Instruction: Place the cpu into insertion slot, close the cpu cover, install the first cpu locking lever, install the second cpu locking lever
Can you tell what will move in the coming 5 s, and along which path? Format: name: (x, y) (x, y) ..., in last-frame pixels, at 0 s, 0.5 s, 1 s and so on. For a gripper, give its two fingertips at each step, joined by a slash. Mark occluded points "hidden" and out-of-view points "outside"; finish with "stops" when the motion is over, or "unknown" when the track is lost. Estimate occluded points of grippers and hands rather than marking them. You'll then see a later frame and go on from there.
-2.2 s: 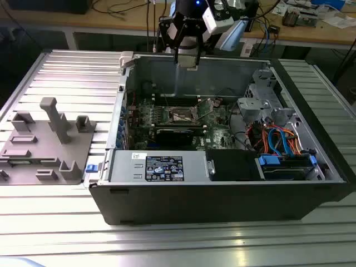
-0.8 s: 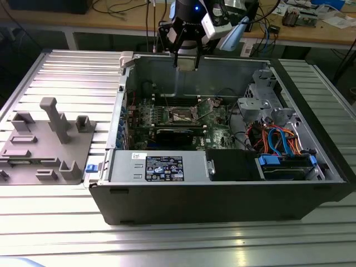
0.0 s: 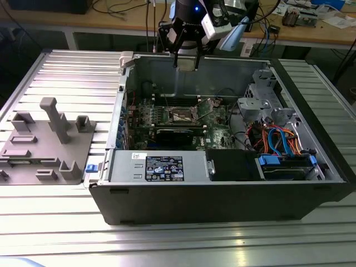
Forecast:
silver cpu chip: (186, 66) (186, 66) (186, 67) (186, 67) (186, 68) (186, 68) (186, 69) (186, 70) stops
gripper: (194, 67)/(177, 65) (194, 67)/(177, 66) (194, 68)/(177, 66) (194, 68)/(176, 67) (194, 69)/(177, 68) (194, 69)/(177, 68) (194, 71)/(176, 69) (194, 71)/(176, 70) (194, 71)/(176, 70) (194, 72)/(176, 71) (193, 74)/(176, 73)

